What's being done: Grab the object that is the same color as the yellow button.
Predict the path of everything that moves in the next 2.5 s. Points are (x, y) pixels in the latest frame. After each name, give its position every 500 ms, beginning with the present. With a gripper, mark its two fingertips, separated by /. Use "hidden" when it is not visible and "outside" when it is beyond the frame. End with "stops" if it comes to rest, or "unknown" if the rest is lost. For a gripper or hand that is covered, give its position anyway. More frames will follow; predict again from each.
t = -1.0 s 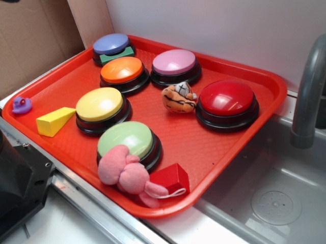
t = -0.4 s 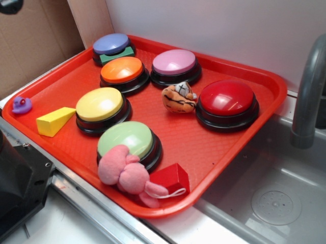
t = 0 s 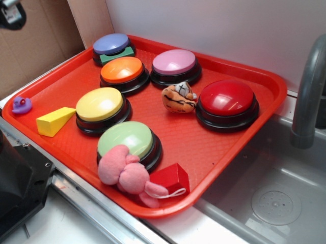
yellow wedge block: (54, 121) (54, 121) (54, 121) (54, 120) (52, 118) (51, 115)
robot's right gripper: outside/(20, 23) outside/(25, 55) (22, 86)/(48, 95) (30, 114)/(57, 123) (40, 120)/(64, 128) (43, 120)/(64, 125)

